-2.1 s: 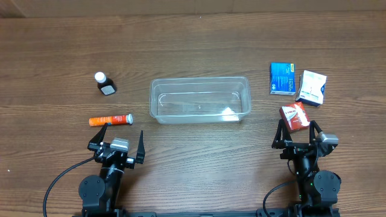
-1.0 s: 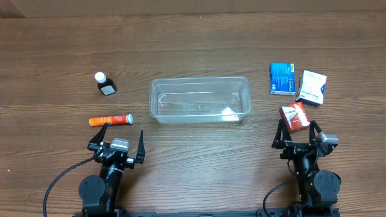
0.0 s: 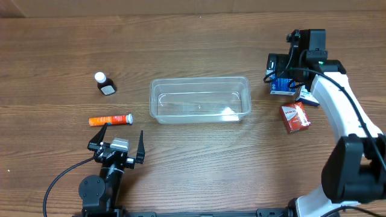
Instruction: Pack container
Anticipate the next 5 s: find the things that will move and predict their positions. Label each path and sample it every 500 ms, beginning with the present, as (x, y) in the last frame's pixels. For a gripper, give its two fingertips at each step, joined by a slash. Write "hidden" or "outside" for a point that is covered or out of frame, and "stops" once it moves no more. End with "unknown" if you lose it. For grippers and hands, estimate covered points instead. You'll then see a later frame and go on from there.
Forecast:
blue box: (282, 78) (281, 78) (279, 77) (273, 72) (258, 77) (230, 96) (230, 97) (229, 101) stops
robot's right gripper: (268, 65)/(297, 66) (267, 77)/(292, 80) (270, 78)/(287, 80) (275, 75)/(293, 78) (237, 81)/(257, 81) (221, 97)/(243, 98) (221, 98)/(241, 97) (220, 101)/(243, 100) (221, 100)/(245, 99) (263, 70)/(294, 77) (302, 72)/(331, 80)

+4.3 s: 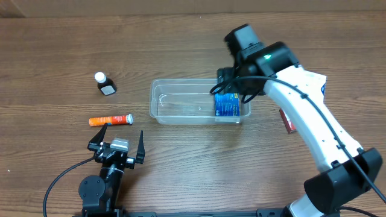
white and navy box: (312, 88) (312, 88) (312, 88) (303, 85) (283, 77) (262, 68) (246, 79) (233, 102) (233, 104) stops
robot's right gripper: (222, 88)/(248, 88) (301, 66)/(332, 73) (301, 81)/(328, 88) (303, 89)/(323, 95) (300, 89)/(318, 95) (274, 59)/(292, 65) (225, 91)/(244, 92) (223, 102)/(242, 103) (223, 103)/(243, 104) (224, 107)/(248, 108) (231, 106)/(234, 106)

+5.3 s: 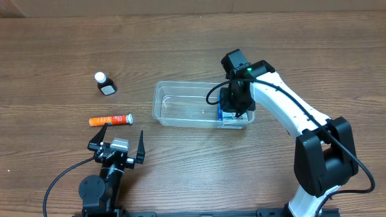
red box: (294, 118) (294, 118) (294, 118) (294, 118) (295, 118) (298, 118) (297, 121) (296, 124) (286, 108) (269, 85) (222, 96)
robot's right gripper: (228, 110)/(231, 110) (229, 88)/(245, 89) (280, 85)/(306, 92) (292, 109)/(321, 115) (280, 119)/(308, 122) (287, 113)/(315, 114) (282, 113)/(308, 118) (286, 118)/(304, 122) (286, 114)/(305, 122) (252, 81)/(273, 85) (194, 98)/(214, 97)

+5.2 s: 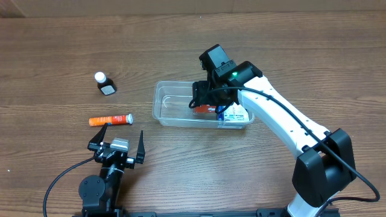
dark bottle with white cap: (106, 84) (106, 84) (106, 84) (106, 84) (106, 84) (106, 84) (106, 84) (106, 84) (109, 84) (111, 71) (145, 81)
robot's left gripper: (108, 124)/(141, 131) (108, 124)/(141, 131) (108, 124)/(141, 131) (108, 124)/(141, 131) (108, 124)/(141, 131) (105, 120)/(139, 128) (95, 67)/(126, 73) (88, 77)/(112, 75) (104, 74)/(110, 74) (107, 59)/(113, 59) (177, 68)/(183, 71)
robot's right gripper: (195, 100)/(215, 99) (198, 102)/(218, 103) (196, 105)/(218, 106) (197, 93)/(224, 93) (316, 57)/(347, 75) (329, 59)/(359, 79) stops

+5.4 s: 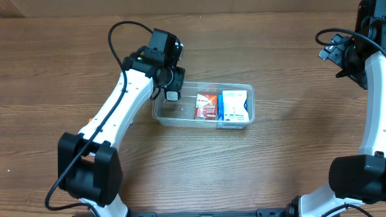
orange tube: (111, 121) (111, 121) (111, 121) (111, 121) (111, 121) (111, 121) (111, 121) (111, 122) (111, 116) (126, 95) (189, 93)
robot's left gripper: (172, 78)/(179, 79) (175, 80)/(181, 81) (175, 83)/(181, 85) (172, 83)/(184, 85) (111, 84)/(131, 83) (93, 103)/(117, 98) (96, 99)/(118, 117) (106, 114)/(122, 128) (115, 119)/(121, 119) (113, 78)/(119, 78) (199, 89)/(199, 96)

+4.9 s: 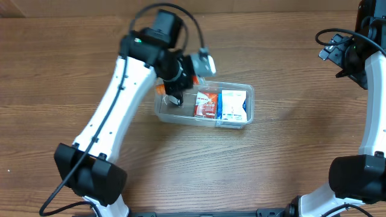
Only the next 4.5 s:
blue box: (229, 107) (229, 107) (231, 105) (232, 101) stops
white and navy box: (234, 105) (234, 105) (236, 103) (238, 99) stops
orange tube: (180, 84) (186, 107) (186, 110) (188, 108) (190, 108) (192, 108) (190, 112) (188, 115) stops
robot's left gripper: (190, 77)/(192, 84) (194, 112)/(192, 118) (200, 104)/(199, 110) (200, 103)/(199, 110) (204, 93)/(204, 99) (202, 101)/(202, 107) (203, 98)/(202, 110) (207, 102)/(207, 102) (198, 90)/(198, 91) (200, 115)/(200, 115)

